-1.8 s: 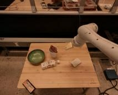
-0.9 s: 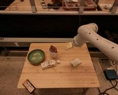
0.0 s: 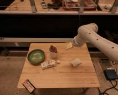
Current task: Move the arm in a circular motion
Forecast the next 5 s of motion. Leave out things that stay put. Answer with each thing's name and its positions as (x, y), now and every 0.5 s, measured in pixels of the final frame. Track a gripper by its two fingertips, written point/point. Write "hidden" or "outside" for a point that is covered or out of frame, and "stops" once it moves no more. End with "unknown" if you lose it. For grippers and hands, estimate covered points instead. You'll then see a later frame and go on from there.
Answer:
robot's right gripper: (78, 48)/(66, 50) (78, 48)/(66, 50) (78, 51)/(66, 53) (86, 61)/(74, 62) (90, 68)/(76, 70) (66, 78)/(51, 87) (37, 79)/outside (32, 66)/(19, 82) (59, 57)/(48, 64) (72, 51)/(61, 54) (82, 56)/(70, 56)

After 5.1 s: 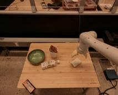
robot's right gripper: (84, 57)/(72, 57) (89, 64)/(76, 64) (80, 73)/(66, 77) (61, 69)/(48, 76) (54, 60)/(42, 67) (59, 52)/(47, 56) (74, 53)/(63, 54) (88, 57)/(76, 57) (89, 65)/(75, 66) (79, 70)/(65, 74) (63, 66)/(49, 73)

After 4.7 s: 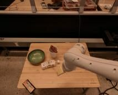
robot's right gripper: (72, 69)/(58, 75) (57, 62)/(44, 70) (55, 52)/(43, 58) (63, 46)/(52, 50) (77, 51)/(65, 52) (85, 55)/(73, 55) (89, 64)/(76, 64) (80, 68)/(66, 70) (58, 66)/(43, 72) (55, 57)/(41, 61) (57, 49)/(45, 51)

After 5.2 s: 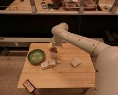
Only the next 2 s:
robot's right gripper: (60, 48)/(48, 50) (78, 53)/(66, 53) (90, 58)/(78, 57) (96, 65)/(81, 65) (81, 70)/(67, 74)

